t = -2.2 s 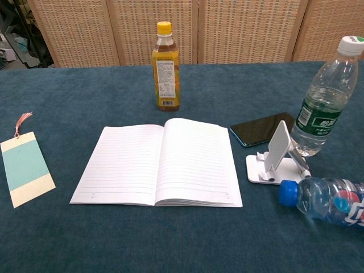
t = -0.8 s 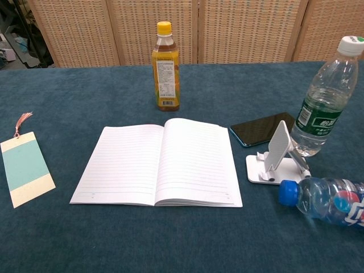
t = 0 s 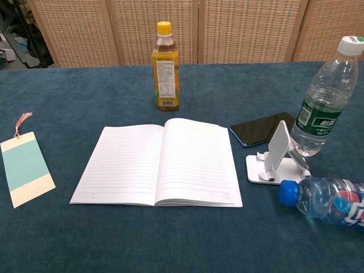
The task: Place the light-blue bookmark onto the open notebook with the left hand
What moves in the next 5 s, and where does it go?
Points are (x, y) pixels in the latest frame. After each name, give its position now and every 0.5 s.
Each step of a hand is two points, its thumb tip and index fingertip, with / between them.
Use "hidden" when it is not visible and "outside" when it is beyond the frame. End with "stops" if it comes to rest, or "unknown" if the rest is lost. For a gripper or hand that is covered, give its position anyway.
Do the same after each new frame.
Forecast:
light-blue bookmark with pink tassel: (26, 167) (26, 167) (26, 167) (26, 167) (26, 167) (26, 167) (26, 167) (23, 168) (21, 170) (22, 165) (26, 151)
left robot hand: outside outside (0, 154)/(16, 138) (0, 162)/(37, 145) (0, 171)/(44, 153) (0, 173)/(49, 155) (0, 176)/(50, 158) (0, 179)/(47, 162) (1, 182)/(44, 166) (1, 176)/(43, 160) (4, 161)/(46, 145)

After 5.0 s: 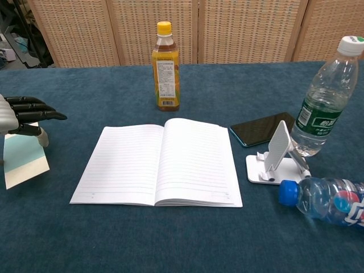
light-blue bookmark with pink tassel: (25, 152) (46, 130) (82, 121) (110, 138) (121, 154) (123, 163) (130, 161) (130, 163) (132, 163) stops
left robot hand: (3, 162)/(45, 146) (25, 139)/(66, 125) (63, 126)/(102, 115) (93, 140)/(130, 133) (104, 155)/(142, 152) (107, 163)/(144, 162) (114, 162)/(151, 161) (115, 163)/(152, 162) (115, 163)/(156, 160) (112, 154)/(169, 140) (103, 149)/(151, 127)

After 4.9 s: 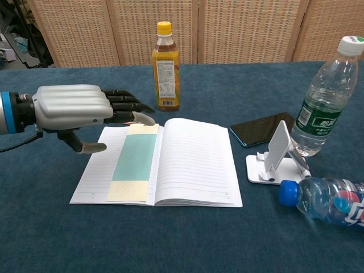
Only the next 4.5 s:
left robot hand: (106, 147)/(155, 123) (94, 157)/(139, 144) (94, 161)/(139, 150) (93, 167)/(137, 158) (94, 170)/(138, 162) (96, 165)/(139, 154) (86, 145)/(129, 128) (68, 120)/(112, 94) (13, 125)/(36, 96) outside

